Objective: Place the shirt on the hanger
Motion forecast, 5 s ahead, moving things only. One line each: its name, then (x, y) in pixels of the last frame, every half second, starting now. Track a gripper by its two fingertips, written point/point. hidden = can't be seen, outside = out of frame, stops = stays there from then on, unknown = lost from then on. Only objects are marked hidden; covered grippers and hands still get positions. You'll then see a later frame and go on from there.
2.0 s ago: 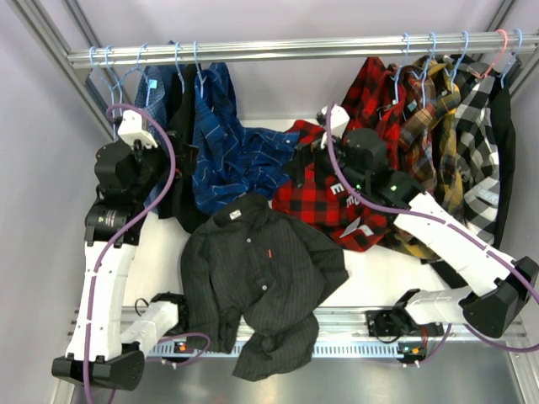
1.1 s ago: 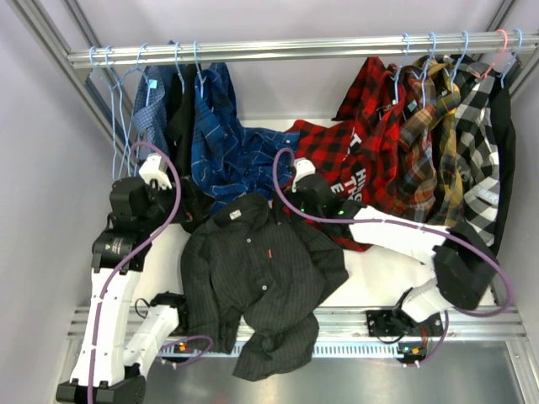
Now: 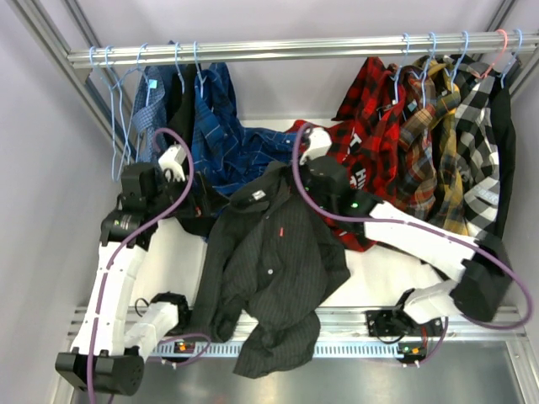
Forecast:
dark pinstriped shirt: (271, 268) (275, 265) (280, 259) (283, 245) (284, 210) (285, 221) (285, 223) (285, 224) (285, 224) (287, 211) (287, 219)
left gripper: (216, 188)/(226, 205) (256, 168)/(267, 180) (267, 186)/(270, 190) (260, 154)/(263, 158) (256, 113)/(257, 117) (253, 139)/(255, 142) (256, 147)/(257, 151) (260, 154)/(262, 157) (259, 154)/(261, 157) (244, 128)/(252, 148) (215, 101)/(230, 131)
right gripper: (286, 171)/(286, 175) (303, 171)/(304, 175) (313, 164)/(313, 169) (320, 139)/(321, 144) (328, 112)/(329, 116) (315, 144)/(316, 151) (305, 146)/(309, 165) (293, 146)/(300, 164) (287, 151)/(290, 156) (305, 102)/(307, 106) (301, 119)/(302, 123)

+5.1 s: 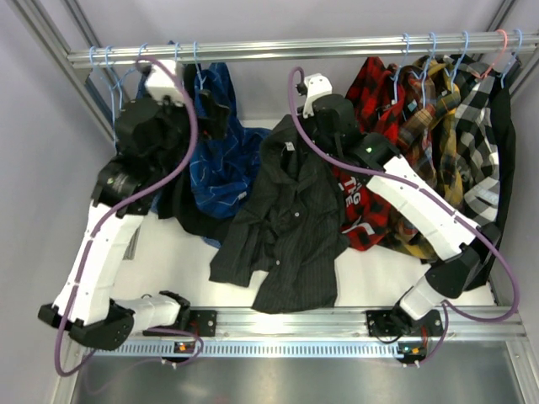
light blue wire hanger: (125, 118) (125, 118) (125, 118) (125, 118) (125, 117) (122, 114) (123, 124) (126, 146) (146, 162) (202, 147) (232, 142)
left gripper: (207, 94)/(224, 126) (110, 86)/(131, 121) (117, 105)/(133, 131) (122, 115)/(136, 137) (126, 124)/(133, 136) (125, 129)/(129, 133) (124, 141)/(128, 145) (125, 163)/(130, 166) (142, 180)/(146, 182) (193, 162)/(193, 165) (219, 152)/(219, 155)
right gripper: (299, 125)/(301, 129) (297, 135)/(299, 139) (296, 137)/(298, 141) (296, 137)/(298, 141) (296, 137)/(298, 141) (297, 136)/(299, 141) (310, 128)/(312, 132) (321, 120)/(323, 124) (318, 118)/(320, 122) (317, 114)/(319, 118) (315, 107)/(317, 111)

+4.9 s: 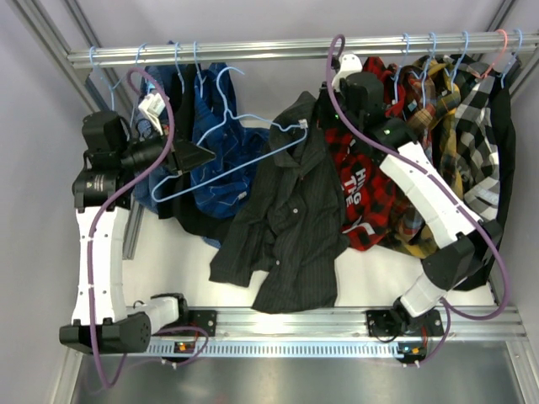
dark pinstriped shirt: (288, 212) (289, 213) (291, 215) (291, 216) (291, 215) (291, 215) (292, 209) (296, 197) (301, 194) (302, 192) (308, 184)
light blue wire hanger: (227, 143) (247, 142) (257, 146) (257, 154) (257, 161) (259, 158) (268, 151) (279, 147) (284, 148) (281, 143) (276, 137)
left gripper: (214, 153)/(215, 157) (234, 150)/(235, 154) (245, 153)/(246, 156) (246, 163)/(246, 166) (244, 171)/(244, 175) (246, 168)/(246, 172) (253, 158)/(253, 162) (264, 156)/(264, 160) (265, 157)/(266, 160) (261, 152)/(262, 155) (264, 146)/(265, 149)
right gripper: (318, 105)/(320, 109) (311, 115)/(313, 119) (314, 121)/(316, 125) (316, 120)/(318, 124) (319, 120)/(321, 124) (321, 121)/(322, 125) (314, 119)/(316, 124) (298, 117)/(300, 122) (296, 122)/(298, 126) (299, 117)/(300, 122) (272, 120)/(274, 124)

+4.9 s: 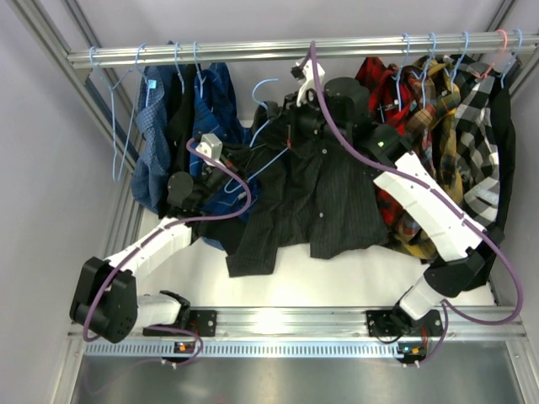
light blue wire hanger: (276, 136) (276, 144) (279, 148) (286, 152) (290, 154) (292, 154) (294, 154) (297, 157) (301, 152) (296, 141) (294, 135)
left gripper: (264, 145)/(264, 148) (264, 152)/(265, 155) (267, 157)/(268, 160) (274, 162)/(275, 166) (277, 166)/(278, 169) (275, 166)/(276, 169) (274, 167)/(275, 170) (258, 156)/(269, 175) (216, 119)/(245, 133) (211, 163)/(235, 167) (237, 184)/(257, 191)
right gripper: (272, 120)/(274, 125) (271, 118)/(273, 124) (280, 121)/(287, 136) (278, 135)/(285, 164) (277, 138)/(284, 162) (269, 141)/(280, 156) (280, 142)/(284, 148) (284, 143)/(286, 147) (287, 141)/(290, 145) (283, 127)/(285, 131) (281, 121)/(283, 125)

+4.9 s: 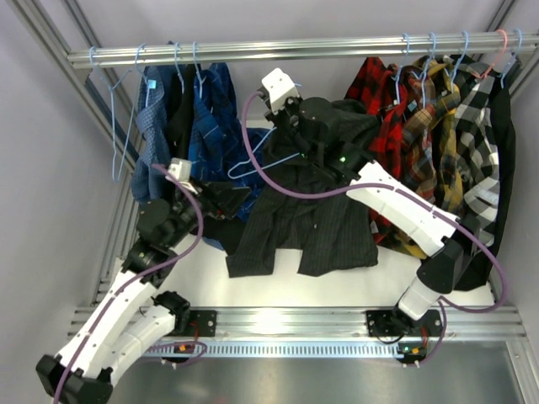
dark pinstriped shirt: (310, 187) (310, 186) (310, 186) (310, 186) (309, 187) (309, 187) (308, 188) (298, 192) stops
left gripper: (231, 183)/(251, 190) (278, 195)/(292, 199) (284, 188)/(297, 200) (282, 181)/(295, 193) (273, 170)/(283, 177) (273, 169)/(277, 171) (254, 174)/(258, 177) (222, 171)/(226, 173) (216, 170)/(221, 172) (212, 156)/(217, 158) (223, 143)/(227, 146)
right gripper: (280, 121)/(283, 125) (282, 116)/(285, 120) (284, 116)/(286, 120) (285, 115)/(288, 119) (287, 117)/(289, 121) (286, 117)/(289, 121) (287, 118)/(290, 122) (291, 120)/(294, 123) (294, 119)/(297, 122) (302, 114)/(306, 116) (296, 107)/(301, 107)

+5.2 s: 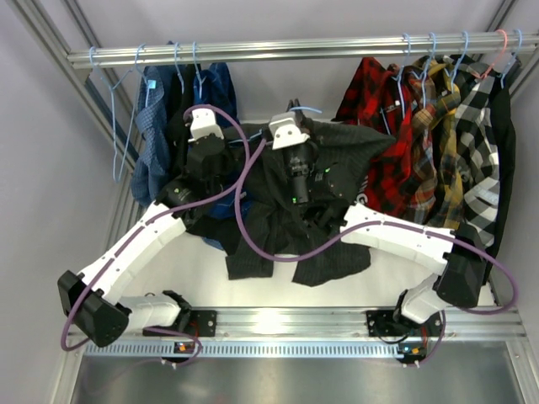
dark pinstriped shirt: (298, 190) (291, 198) (291, 203) (291, 206) (291, 207) (291, 207) (291, 206) (292, 206) (288, 199) (272, 182) (253, 173)
light blue wire hanger: (301, 141) (288, 153) (289, 151) (291, 146) (291, 146) (293, 145) (294, 144) (292, 146) (278, 136) (245, 105) (215, 93)
left gripper: (229, 139)/(233, 141) (231, 132)/(235, 135) (243, 138)/(247, 141) (260, 148)/(263, 151) (250, 145)/(260, 160) (220, 120)/(249, 127) (217, 140)/(230, 164) (237, 152)/(240, 165) (232, 151)/(234, 155) (207, 132)/(210, 136) (183, 127)/(185, 131)
right gripper: (292, 104)/(297, 104) (274, 127)/(279, 126) (276, 128)/(280, 128) (281, 128)/(285, 130) (282, 129)/(285, 130) (285, 127)/(289, 129) (287, 121)/(291, 128) (275, 114)/(292, 136) (270, 113)/(291, 138) (275, 111)/(291, 137) (305, 109)/(312, 139)

